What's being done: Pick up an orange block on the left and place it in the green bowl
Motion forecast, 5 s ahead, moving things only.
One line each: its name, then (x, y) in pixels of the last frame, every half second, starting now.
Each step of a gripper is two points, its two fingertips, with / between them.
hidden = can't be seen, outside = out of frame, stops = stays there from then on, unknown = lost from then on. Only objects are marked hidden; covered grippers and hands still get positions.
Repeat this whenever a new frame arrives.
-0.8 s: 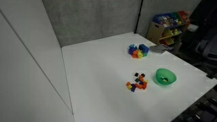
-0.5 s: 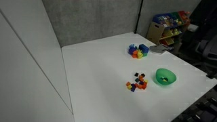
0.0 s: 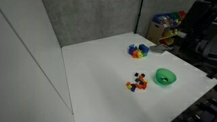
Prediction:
gripper: (189, 43)/(178, 46) (175, 45)/(162, 50) (166, 47)/(154, 52) (157, 54)/(146, 59) (148, 62)/(138, 67) (141, 65)/(132, 71) (140, 68)/(132, 74) (138, 75)/(130, 81) (135, 78)/(128, 84) (133, 80)/(126, 85) (130, 82)/(127, 85)

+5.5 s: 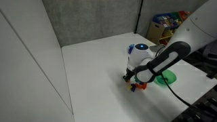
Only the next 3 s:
small orange block: (128, 81) (141, 76) (154, 72) (164, 69) (165, 73) (165, 77) (165, 80)
gripper: (129, 79)/(126, 81) (135, 71)/(133, 72) (152, 68)/(150, 69) (169, 67)/(166, 68) (178, 65)/(169, 69) (176, 60)/(166, 64) (177, 58)/(167, 60)

